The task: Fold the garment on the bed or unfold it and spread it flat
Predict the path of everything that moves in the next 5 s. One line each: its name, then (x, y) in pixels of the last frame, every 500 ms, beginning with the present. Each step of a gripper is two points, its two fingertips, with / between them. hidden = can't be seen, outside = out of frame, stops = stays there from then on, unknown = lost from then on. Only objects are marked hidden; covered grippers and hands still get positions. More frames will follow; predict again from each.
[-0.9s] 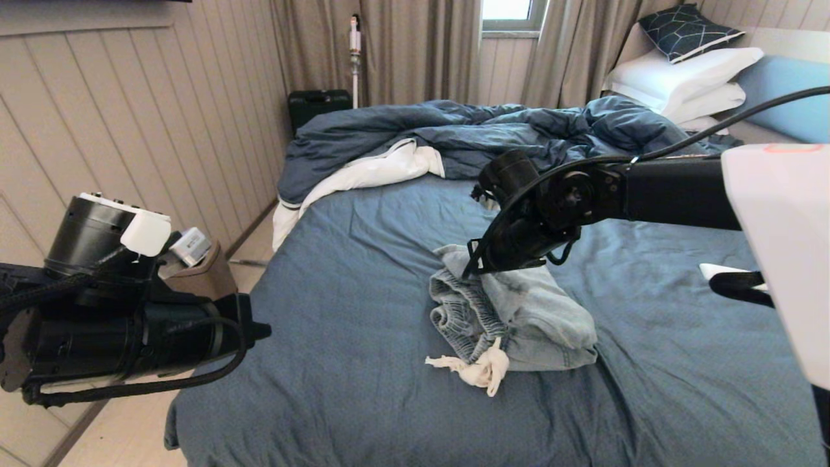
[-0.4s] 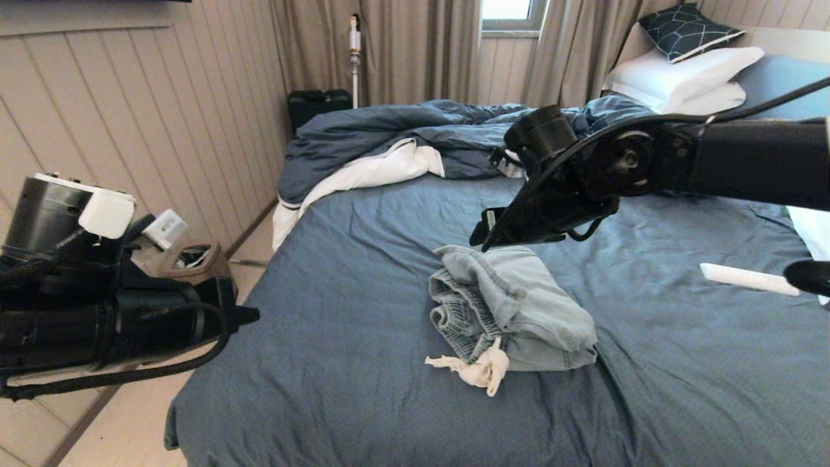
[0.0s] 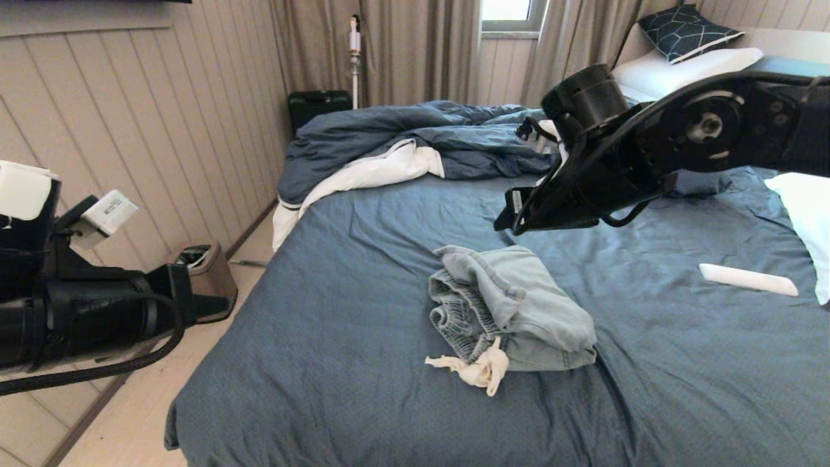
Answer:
robot's left gripper: (219, 306)/(221, 305) (206, 323)/(208, 323) (206, 335)/(208, 335) (207, 336)/(208, 336) (201, 335)/(203, 335) (207, 335)/(209, 335) (211, 339)/(213, 339) (210, 344)/(211, 344) (151, 335)/(153, 335) outside outside
robot's right gripper: (498, 224)/(536, 222) (542, 271)/(544, 271) (500, 295)/(502, 295) (455, 296)/(457, 295) (493, 265)/(495, 265) (517, 282)/(519, 282) (481, 299)/(483, 299) (431, 289)/(433, 288) (465, 244)/(467, 243) (791, 193)/(795, 192) outside

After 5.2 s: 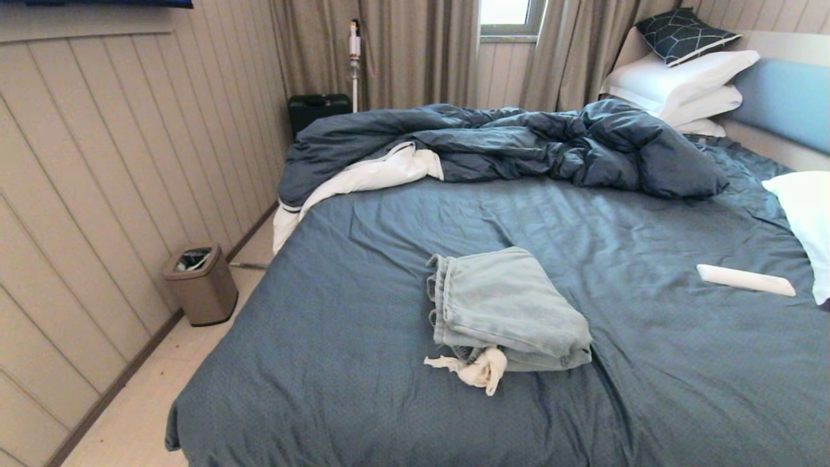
robot's right gripper: outside outside (824, 459)/(827, 458) outside outside outside outside outside outside stops

